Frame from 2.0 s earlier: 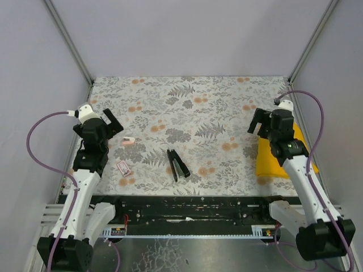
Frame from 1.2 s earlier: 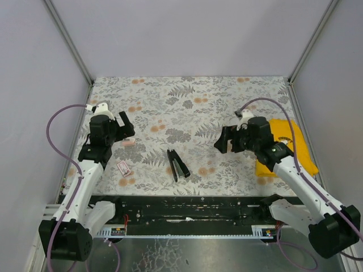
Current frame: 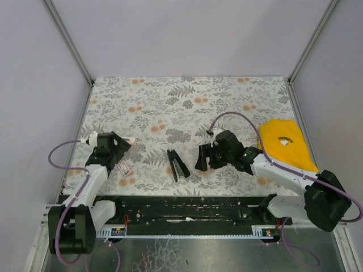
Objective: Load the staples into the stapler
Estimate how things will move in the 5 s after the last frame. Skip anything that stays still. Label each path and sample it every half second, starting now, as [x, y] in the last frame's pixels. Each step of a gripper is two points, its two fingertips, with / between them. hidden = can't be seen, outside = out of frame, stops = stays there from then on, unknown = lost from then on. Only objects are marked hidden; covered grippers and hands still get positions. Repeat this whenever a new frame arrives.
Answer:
black stapler: [178, 165] [178, 165] [178, 165] [178, 165] [182, 162] [200, 151] [221, 141] stops
red and white staple box: [124, 168] [124, 168] [125, 169] [130, 170] [132, 170] [132, 170] [132, 170] [133, 170] [136, 169] [150, 168] [180, 173]
robot's left gripper: [115, 159]/[127, 145] [116, 167]/[127, 152] [120, 165]/[132, 153] [135, 161]/[150, 154] [131, 159]/[147, 150] [123, 162]/[137, 150] [123, 170]/[133, 158] [123, 171]/[129, 163] [126, 170]/[130, 166] [140, 166]/[143, 164] [171, 171]/[174, 169]
robot's right gripper: [195, 167]/[208, 164] [195, 168]/[207, 165] [193, 168]/[206, 165] [170, 166]/[187, 159] [175, 165]/[184, 160] [207, 148]/[216, 146] [214, 143]/[228, 140] [211, 132]/[228, 130] [211, 131]/[229, 128] [211, 139]/[228, 135] [211, 165]/[223, 166]

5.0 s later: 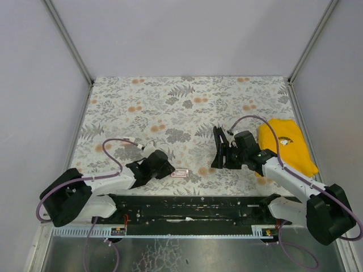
red and white staple box: [180, 173] [181, 173] [181, 173] [181, 173] [181, 173] [181, 173] [188, 175] [196, 177] [199, 179] [199, 180] hidden
robot's left gripper: [171, 171]/[174, 169] [162, 153]/[178, 148] [149, 136]/[167, 137] [141, 137]/[160, 138] [139, 136]/[158, 138] [139, 137]/[159, 139] [158, 147]/[174, 150] [180, 170]/[193, 178] [189, 172]/[200, 183] [196, 175]/[205, 188] [200, 179]/[206, 190]
robot's right gripper: [211, 165]/[223, 166] [205, 170]/[214, 172] [195, 175]/[200, 176] [191, 173]/[195, 174] [190, 175]/[192, 176] [190, 177]/[191, 177] [194, 177]/[194, 177] [207, 179]/[207, 179] stops

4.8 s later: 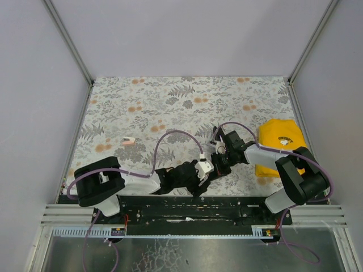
robot's left gripper: [200, 179]/[207, 190] [201, 180]/[205, 187] [201, 180]/[204, 186] [200, 180]/[204, 185] [200, 180]/[204, 185] [200, 179]/[203, 185] [198, 178]/[202, 184] [198, 178]/[202, 184] [191, 167]/[203, 182] [203, 143]/[219, 148] [212, 150]/[224, 152]
robot's right gripper: [209, 180]/[209, 180] [209, 180]/[209, 180] [210, 180]/[210, 180] [212, 177]/[212, 177] [215, 176]/[215, 176] [218, 176]/[218, 176] [221, 175]/[221, 175] [223, 174]/[223, 174] [219, 169]/[231, 170] [229, 147]/[245, 150] [234, 145]/[251, 151]

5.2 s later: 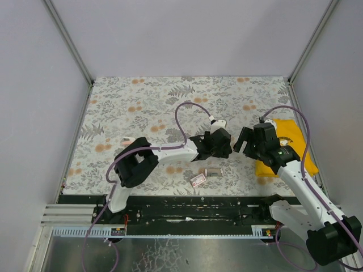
black stapler: [221, 141] [220, 139] [220, 138] [221, 136] [204, 138] [194, 144] [191, 145] [191, 147] [196, 148] [200, 146] [201, 152]
robot's left gripper: [214, 149]/[225, 151] [212, 148]/[218, 149] [212, 147]/[216, 148] [213, 144]/[213, 144] [198, 148]/[198, 148] [198, 156]/[198, 156] [198, 158]/[198, 158] [198, 157]/[198, 157] [194, 158]/[195, 158] [191, 161]/[191, 161] [185, 171]/[186, 171]
robot's right gripper: [234, 146]/[251, 152] [235, 148]/[251, 155] [234, 152]/[250, 159] [227, 156]/[243, 162] [214, 156]/[230, 156] [198, 154]/[214, 149] [199, 155]/[212, 151] [202, 153]/[210, 150] [213, 146]/[220, 144] [224, 139]/[234, 138] [227, 139]/[237, 138]

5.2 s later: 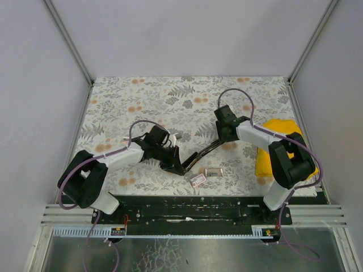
black stapler: [201, 155] [199, 152] [197, 146] [196, 143] [199, 138] [203, 133] [207, 129] [213, 132] stops
robot's left gripper: [184, 175]/[185, 175] [187, 173]/[187, 173] [191, 163]/[191, 163] [191, 162]/[191, 162] [191, 163]/[191, 163] [190, 161]/[194, 161] [178, 152]/[187, 153] [157, 130]/[173, 134] [146, 131]/[164, 136] [144, 133]/[162, 137] [138, 140]/[156, 136]
robot's right gripper: [224, 140]/[233, 138] [219, 135]/[231, 135] [209, 128]/[222, 134] [192, 139]/[205, 146] [189, 143]/[197, 147] [190, 141]/[196, 143] [204, 131]/[211, 131] [210, 138]/[217, 135] [212, 136]/[218, 134] [210, 137]/[221, 133] [210, 127]/[225, 123]

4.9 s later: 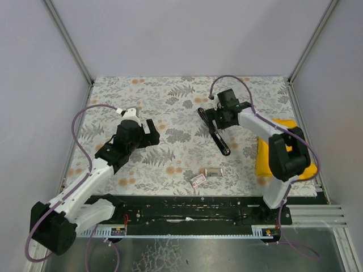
small pink and white stapler: hidden hidden [129, 141] [129, 141] [131, 142] [154, 147] [174, 152] [176, 154] [176, 154] [178, 156] [179, 158]
robot's left gripper: [141, 137]/[159, 134] [127, 147]/[135, 139] [122, 146]/[126, 140] [122, 145]/[126, 139] [125, 141]/[126, 139] [150, 142]/[151, 141] [173, 150]/[175, 150] [160, 143]/[172, 140] [152, 145]/[165, 142] [155, 150]/[168, 147] [170, 154]/[179, 152]
robot's right gripper: [210, 131]/[224, 126] [212, 135]/[228, 132] [210, 144]/[224, 142] [208, 145]/[222, 143] [208, 146]/[222, 146] [205, 145]/[217, 148] [191, 144]/[202, 147] [179, 146]/[188, 148] [177, 149]/[185, 151] [180, 151]/[180, 151] [182, 152]/[182, 152]

